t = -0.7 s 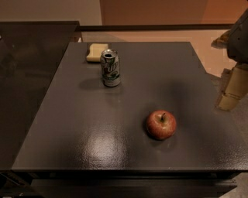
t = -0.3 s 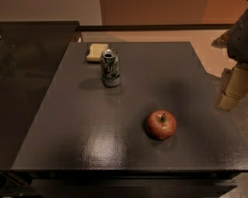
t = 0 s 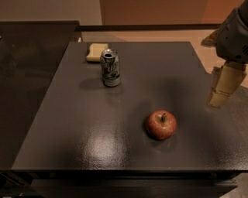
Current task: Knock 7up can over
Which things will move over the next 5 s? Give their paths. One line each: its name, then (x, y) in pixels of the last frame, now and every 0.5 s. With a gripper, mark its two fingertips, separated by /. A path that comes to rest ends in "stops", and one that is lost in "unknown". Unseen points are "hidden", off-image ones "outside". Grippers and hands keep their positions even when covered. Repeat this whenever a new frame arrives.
robot gripper: (212, 108)/(202, 44) (192, 103)/(184, 43) (174, 98)/(168, 43) (158, 93)/(154, 42) (144, 90)/(142, 41) (133, 87)/(132, 41) (126, 85)/(126, 43) (119, 85)/(120, 44) (113, 86)/(113, 46) (108, 80)/(110, 53) (107, 74)/(109, 59)

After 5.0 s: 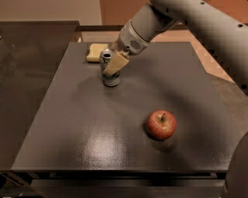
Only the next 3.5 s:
green and silver 7up can: (110, 68) (111, 66) (117, 65) (128, 62) (140, 61) (148, 62) (152, 66) (144, 73)
robot gripper: (107, 74)/(109, 59) (108, 73)/(110, 58) (114, 71)/(115, 57) (125, 70)/(125, 55) (137, 70)/(136, 55) (144, 71)/(143, 56) (148, 74)/(147, 60) (145, 85)/(144, 63)

